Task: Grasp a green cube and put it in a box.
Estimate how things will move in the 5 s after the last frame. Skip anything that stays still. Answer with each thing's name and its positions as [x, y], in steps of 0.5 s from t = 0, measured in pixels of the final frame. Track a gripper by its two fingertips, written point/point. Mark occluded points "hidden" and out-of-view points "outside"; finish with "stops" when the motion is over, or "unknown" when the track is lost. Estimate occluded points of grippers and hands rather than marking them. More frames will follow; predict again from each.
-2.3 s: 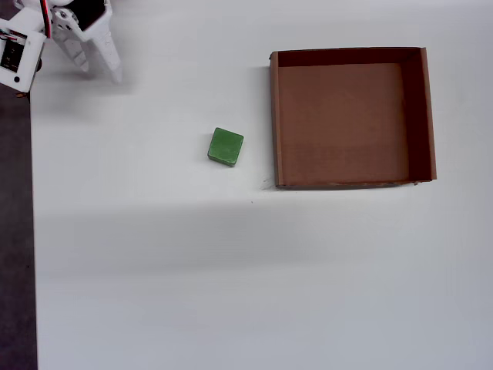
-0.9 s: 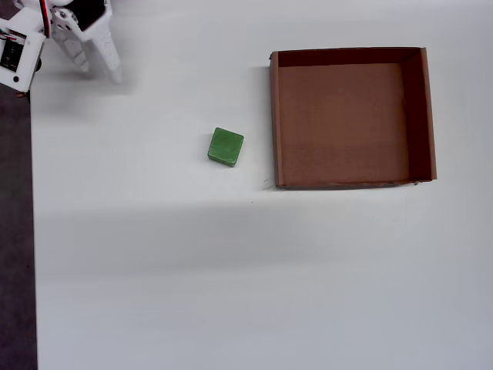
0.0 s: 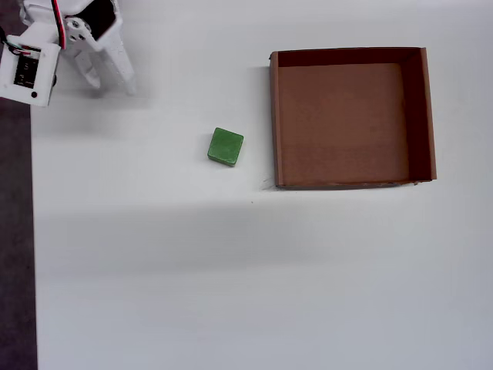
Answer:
gripper: [92, 86]/[102, 93] [117, 68]/[132, 75] [149, 83]/[163, 92] [172, 108]/[186, 117] [184, 121]/[214, 139] [190, 128]/[220, 148] [199, 135]/[228, 154] [201, 133]/[221, 146] [204, 138]/[223, 150] [207, 141]/[221, 150] [206, 141]/[214, 146]

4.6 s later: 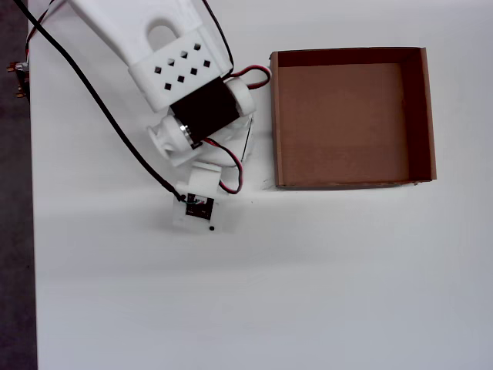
green cube: hidden hidden hidden [255, 136] [283, 113] [311, 89] [320, 83] [314, 89] [312, 88] [313, 82] [313, 82]
gripper: [206, 141]/[218, 148] [207, 142]/[214, 146] [211, 141]/[218, 146] [232, 126]/[241, 130] [277, 88]/[287, 90] [306, 82]/[317, 83] [303, 77]/[313, 78] [299, 81]/[308, 82] [297, 90]/[307, 91] [300, 89]/[311, 91] [300, 95]/[315, 97]

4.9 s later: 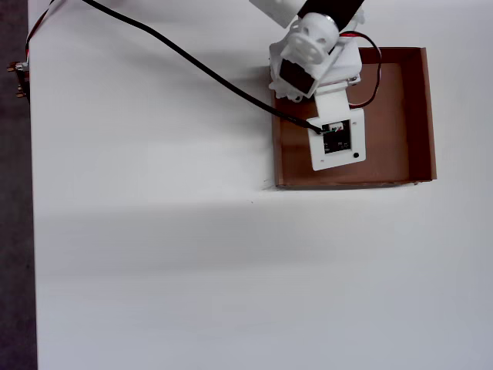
gripper: [300, 91]/[314, 93] [233, 104]/[249, 109] [99, 75]/[107, 86] [86, 65]/[91, 75] [84, 60]/[89, 70] [80, 59]/[84, 70] stops

